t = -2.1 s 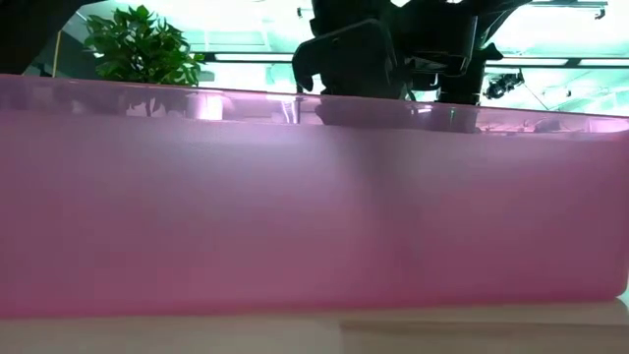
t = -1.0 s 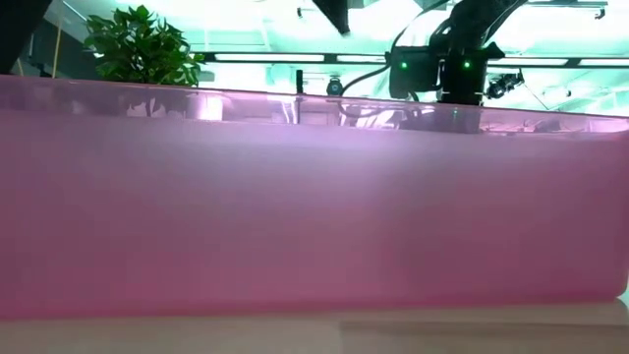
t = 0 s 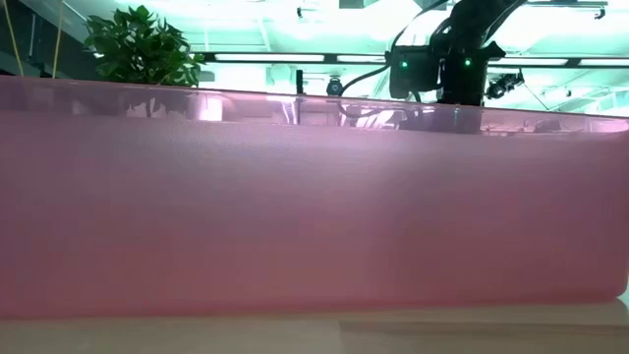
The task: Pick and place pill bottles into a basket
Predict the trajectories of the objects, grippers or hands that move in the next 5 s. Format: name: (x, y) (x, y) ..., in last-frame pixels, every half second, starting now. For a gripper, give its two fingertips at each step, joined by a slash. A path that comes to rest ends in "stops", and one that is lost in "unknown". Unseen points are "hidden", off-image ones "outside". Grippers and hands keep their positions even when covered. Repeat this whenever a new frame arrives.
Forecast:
robot's left gripper: outside outside (161, 22)/(156, 3) (174, 35)/(167, 22) (161, 47)/(154, 35) (156, 52)/(150, 40) (155, 53)/(148, 38) (155, 53)/(148, 38) (155, 53)/(148, 38) (152, 55)/(145, 42) (148, 59)/(141, 46)
robot's right gripper: (445, 203)/(453, 195) (418, 179)/(425, 174) (377, 110)/(383, 118) (350, 141)/(359, 150) (328, 147)/(337, 159) (331, 162)/(339, 171) (326, 165)/(335, 170) (329, 165)/(338, 170) (321, 161)/(331, 170) (319, 160)/(328, 169) (352, 209)/(355, 205)

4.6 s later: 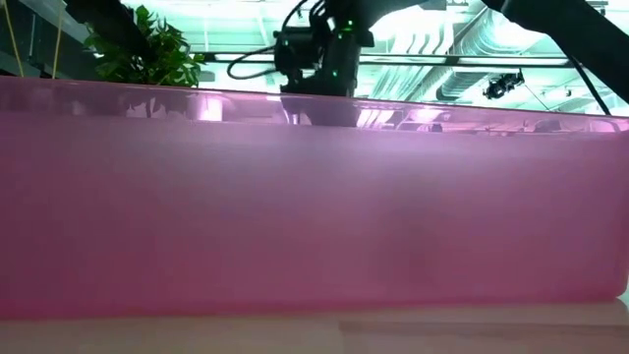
white pill bottle: hidden hidden hidden hidden hidden hidden hidden (334, 88) (335, 63) hidden hidden
robot's left gripper: (152, 55)/(145, 42) (148, 59)/(141, 46) (148, 59)/(140, 46) (147, 60)/(139, 47) (145, 61)/(138, 48) (145, 61)/(138, 48) (145, 61)/(138, 48) (144, 62)/(137, 48) (143, 63)/(137, 48) (143, 63)/(137, 48) (133, 69)/(128, 52)
robot's right gripper: (320, 165)/(329, 173) (349, 210)/(352, 207) (327, 206)/(333, 207) (323, 204)/(328, 207) (326, 204)/(329, 207) (326, 204)/(328, 206) (330, 185)/(332, 189) (324, 97)/(326, 105) (334, 57)/(334, 72) outside/(329, 22) (335, 59)/(328, 87)

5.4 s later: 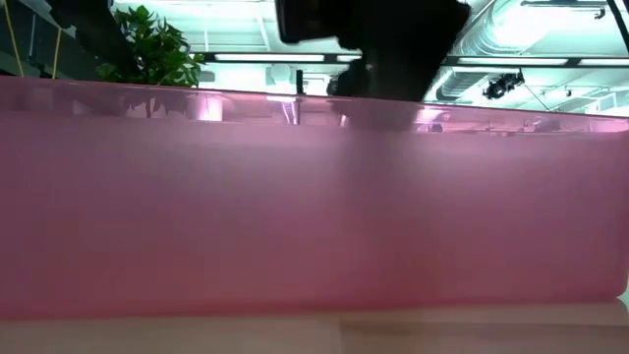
robot's right gripper: (381, 155)/(369, 172) (421, 178)/(404, 190) (450, 185)/(428, 192) (453, 184)/(430, 192) (463, 181)/(430, 194) (458, 181)/(422, 194) (486, 172)/(434, 195) (381, 131)/(352, 184) (260, 91)/(253, 113) (294, 70)/(295, 70) (307, 97)/(317, 109)

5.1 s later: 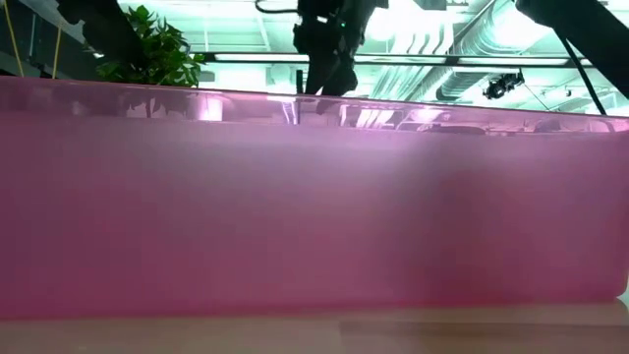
robot's left gripper: (143, 62)/(139, 44) (142, 63)/(139, 44) (143, 66)/(140, 48) (145, 71)/(141, 56) stops
robot's right gripper: (306, 98)/(317, 111) (301, 113)/(312, 125) (310, 149)/(321, 158) (309, 170)/(319, 179) (307, 179)/(318, 187) (308, 178)/(318, 188) (307, 178)/(319, 188) (305, 176)/(319, 188) (310, 184)/(326, 196) (306, 195)/(321, 205) (302, 194)/(316, 204)

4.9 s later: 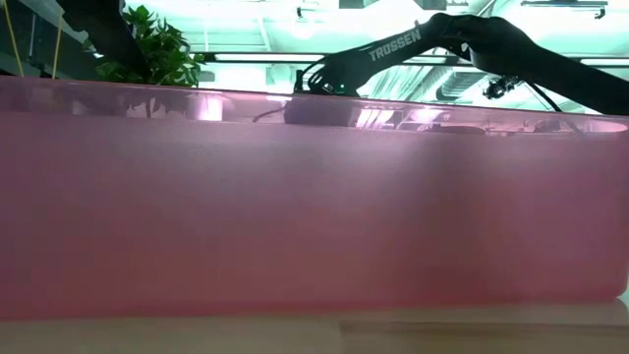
white pill bottle: hidden hidden hidden hidden hidden (306, 100) (300, 75) (290, 68) (282, 96) hidden hidden
robot's left gripper: (145, 72)/(140, 57) (145, 72)/(140, 57) (145, 72)/(139, 58) (142, 74)/(137, 60) (141, 75)/(136, 60) (140, 75)/(136, 61) (134, 79)/(129, 66) (133, 79)/(130, 65) (130, 80)/(127, 65) (129, 81)/(126, 65) (126, 83)/(123, 67)
robot's right gripper: (301, 193)/(315, 204) (303, 195)/(312, 202) (306, 196)/(312, 200) (303, 178)/(308, 182) (309, 146)/(313, 150) (303, 97)/(306, 105) (292, 59)/(293, 72) (281, 19)/(282, 40) (282, 105)/(286, 121) (284, 127)/(289, 141) (304, 163)/(307, 171)

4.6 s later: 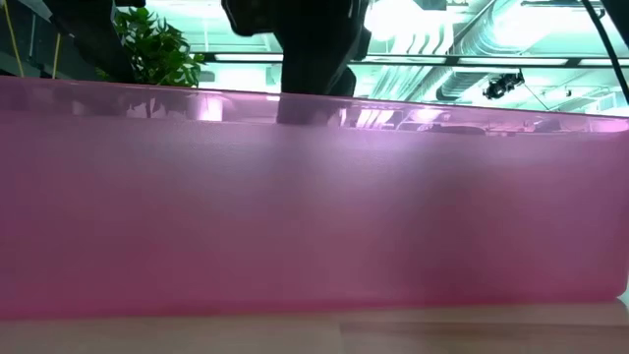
robot's left gripper: (129, 81)/(126, 65) (125, 83)/(122, 68) (121, 85)/(118, 70) (121, 85)/(118, 70) (121, 85)/(117, 70) (120, 85)/(117, 70) (120, 85)/(117, 70) (104, 124)/(99, 116) (126, 107)/(120, 90) (158, 81)/(151, 53) (175, 72)/(175, 56)
robot's right gripper: (286, 137)/(291, 149) (301, 165)/(304, 172) (303, 171)/(307, 176) (302, 171)/(307, 177) (310, 188)/(315, 193) (321, 194)/(325, 199) (339, 201)/(339, 205) (287, 184)/(294, 198) (209, 79)/(219, 116) (227, 58)/(235, 64) (271, 110)/(275, 116)

